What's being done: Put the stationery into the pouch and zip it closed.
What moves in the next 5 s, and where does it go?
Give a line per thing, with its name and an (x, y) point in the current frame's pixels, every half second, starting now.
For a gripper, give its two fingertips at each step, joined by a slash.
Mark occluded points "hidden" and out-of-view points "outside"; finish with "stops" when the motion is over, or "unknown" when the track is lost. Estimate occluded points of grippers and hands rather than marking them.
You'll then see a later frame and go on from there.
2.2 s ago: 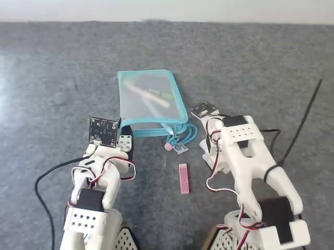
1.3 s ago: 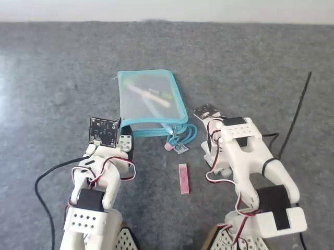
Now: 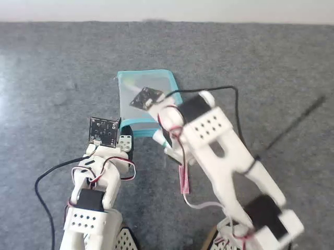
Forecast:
translucent mesh pouch with blue zipper: (152, 103) (147, 100) (144, 98) (150, 102) (150, 102) (149, 101) (149, 101) (148, 101) (148, 101) (148, 101) (142, 97)
green and white glue stick: (166, 144) hidden hidden (134, 95) (134, 96) (133, 96) (133, 96) (132, 96) (132, 96) (132, 96) (124, 95)
pink rectangular lead case: (184, 179) (184, 179) (184, 179) (184, 179) (184, 179) hidden hidden hidden (197, 146) (162, 140) hidden
right gripper: (168, 152)/(176, 145) (155, 127)/(163, 121) (148, 109)/(157, 103) (165, 125)/(178, 116) (181, 166)/(195, 157) (181, 173)/(192, 166) (181, 179)/(189, 176) (196, 164)/(204, 161) (194, 150)/(202, 145) (159, 144)/(166, 139) (144, 113)/(151, 108)

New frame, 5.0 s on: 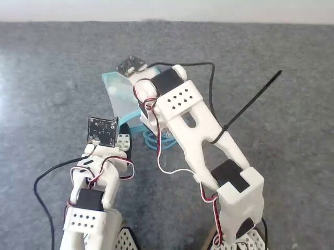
translucent mesh pouch with blue zipper: (142, 97) (143, 98) (144, 99) (145, 99) (145, 99) (145, 99) (146, 101) (156, 102) (166, 104) (167, 107) (166, 109)
green and white glue stick: (124, 95) (126, 95) (128, 94) (129, 94) (129, 94) (129, 94) (131, 93) hidden hidden (151, 98) (151, 98)
pink rectangular lead case: hidden hidden hidden (140, 106) (140, 106) (140, 106) (141, 107) hidden hidden hidden (156, 116)
left gripper: (118, 117)/(123, 121) (119, 118)/(123, 121) (120, 118)/(124, 122) (120, 118)/(124, 122) (120, 118)/(124, 122) (120, 118)/(124, 122) (120, 118)/(124, 122) (129, 122)/(134, 126) (139, 126)/(144, 129) (138, 125)/(143, 129) (136, 124)/(140, 129)
right gripper: (144, 113)/(151, 108) (158, 112)/(167, 106) (173, 111)/(184, 105) (183, 116)/(195, 108) (186, 128)/(197, 120) (178, 136)/(189, 128) (174, 131)/(181, 126) (166, 132)/(171, 128) (160, 139)/(165, 135) (174, 143)/(188, 126) (191, 141)/(218, 105)

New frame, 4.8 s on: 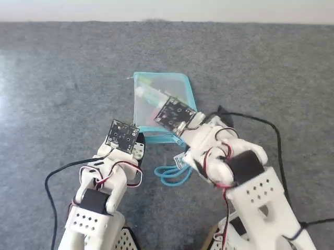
translucent mesh pouch with blue zipper: (166, 109) (166, 109) (166, 109) (166, 109) (166, 109) (162, 105) (158, 94) (156, 94) (156, 94) (153, 98) (161, 98)
pink rectangular lead case: (156, 116) (156, 116) (156, 116) (156, 116) hidden (155, 111) (146, 100) (143, 96) (142, 95) (138, 102) (147, 101)
left gripper: (136, 124)/(140, 129) (136, 124)/(140, 129) (136, 124)/(140, 129) (136, 124)/(140, 129) (136, 124)/(140, 129) (131, 122)/(136, 126) (104, 113)/(131, 115) (135, 121)/(161, 130) (148, 126)/(173, 136) (151, 124)/(165, 133) (140, 120)/(148, 125)
right gripper: (192, 142)/(220, 105) (190, 139)/(216, 104) (184, 145)/(207, 112) (181, 142)/(202, 108) (179, 136)/(195, 108) (177, 122)/(182, 118) (176, 113)/(181, 109) (175, 111)/(179, 107) (175, 110)/(179, 106) (171, 116)/(175, 111) (181, 116)/(185, 112)

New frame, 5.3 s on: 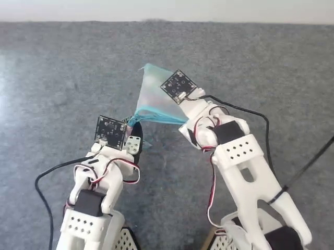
translucent mesh pouch with blue zipper: (165, 97) (177, 96) (185, 95) (192, 94) (195, 95) (194, 101) (196, 107) stops
green and white glue stick: (158, 89) (168, 87) (175, 87) (182, 86) (184, 87) (182, 91) (183, 96) stops
pink rectangular lead case: (153, 101) (166, 101) (174, 101) (181, 100) (182, 102) (180, 107) (182, 116) stops
left gripper: (133, 117)/(138, 120) (135, 117)/(140, 121) (134, 118)/(143, 122) (134, 119)/(155, 126) (134, 119)/(162, 128) (134, 120)/(162, 129) (134, 122)/(161, 131) (132, 123)/(159, 130) (130, 124)/(157, 129) (130, 135)/(157, 140) (132, 152)/(158, 158)
right gripper: (187, 116)/(191, 112) (200, 114)/(205, 109) (209, 111)/(213, 107) (216, 111)/(220, 107) (214, 117)/(219, 113) (206, 127)/(211, 122) (206, 138)/(213, 133) (218, 145)/(224, 140) (231, 152)/(236, 147) (237, 159)/(242, 154) (239, 167)/(243, 163)

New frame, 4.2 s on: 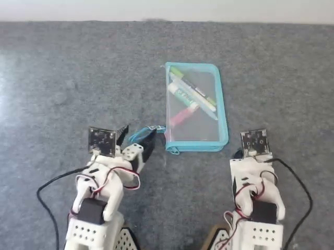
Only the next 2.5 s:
left gripper: (129, 124)/(157, 129) (131, 142)/(158, 147) (133, 159)/(159, 166) stops
right gripper: (236, 155)/(241, 149) (238, 162)/(242, 158) (240, 170)/(244, 166) stops

